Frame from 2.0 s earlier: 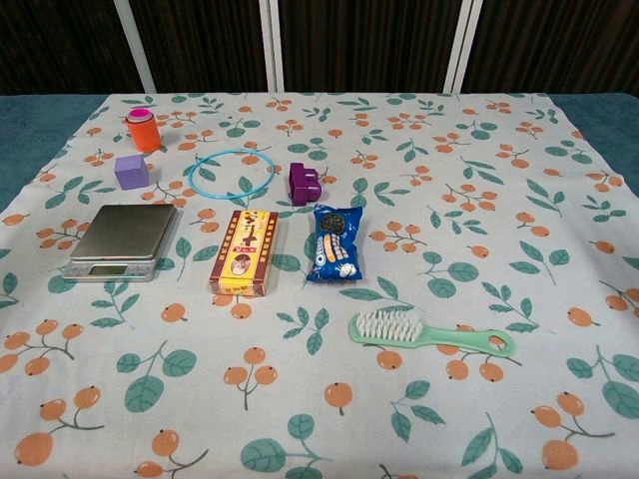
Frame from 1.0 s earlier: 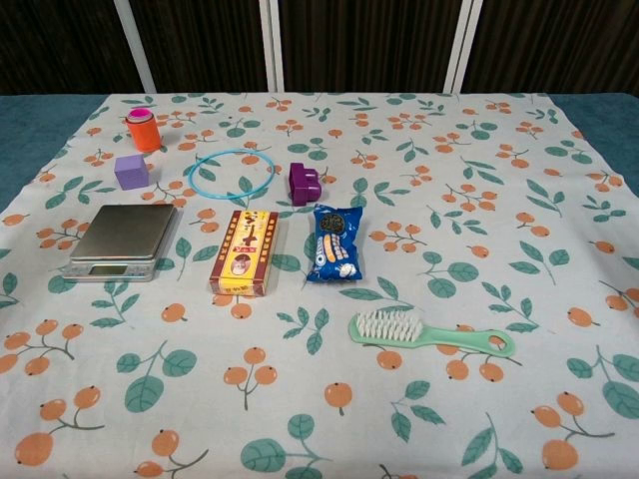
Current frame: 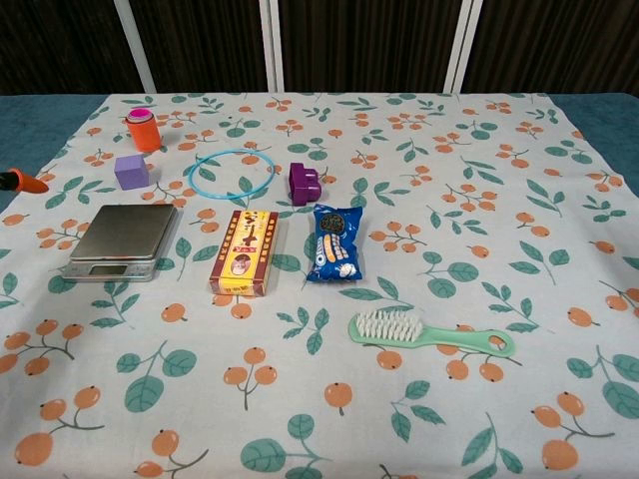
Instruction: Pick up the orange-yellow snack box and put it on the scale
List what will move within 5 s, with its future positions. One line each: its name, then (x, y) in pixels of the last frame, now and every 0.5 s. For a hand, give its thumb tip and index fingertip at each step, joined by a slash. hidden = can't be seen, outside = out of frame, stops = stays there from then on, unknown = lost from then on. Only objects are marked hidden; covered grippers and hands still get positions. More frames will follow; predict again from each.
five-fingered robot hand: (0, 260)/(47, 189) (0, 289)/(57, 237) (0, 298)/(64, 254) (0, 301)/(67, 262) (0, 301)/(69, 262) (0, 299)/(73, 265) (2, 302)/(75, 268) (3, 302)/(76, 268) (1, 282)/(69, 214) (62, 247)/(143, 138) (131, 238)/(232, 151)

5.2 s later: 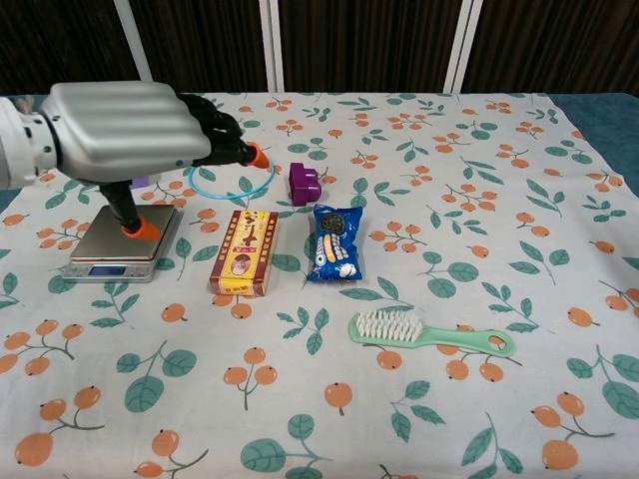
orange-yellow snack box: (245, 252) (245, 252) (247, 252) (248, 252) (243, 241) (203, 187) (147, 153) (87, 157) (36, 182) (68, 200) (95, 209)
five-fingered robot hand: (158, 237)/(268, 166) (191, 249)/(297, 191) (214, 273)/(319, 221) (218, 287)/(323, 238) (218, 274)/(312, 228) (193, 221)/(275, 172) (131, 178)/(206, 130) (59, 173)/(137, 128) (9, 194)/(87, 153) (48, 214)/(120, 173) (85, 230)/(154, 186)

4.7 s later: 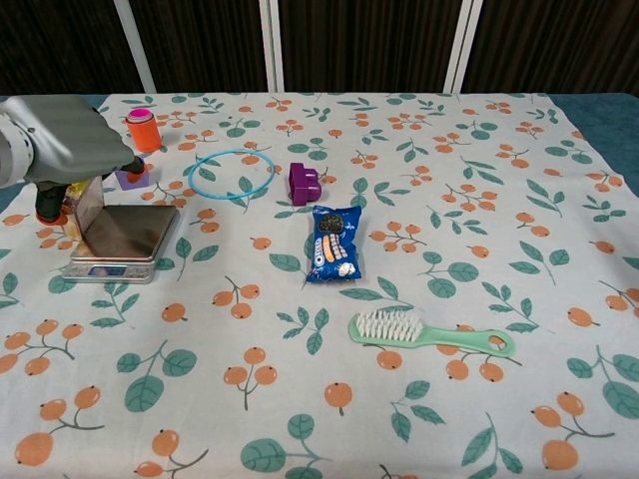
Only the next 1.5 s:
orange-yellow snack box: (79, 205) (106, 213) (107, 232) (107, 232)
five-fingered robot hand: (65, 221)/(134, 179) (99, 237)/(167, 191) (99, 237)/(183, 166) (153, 173)/(213, 70)

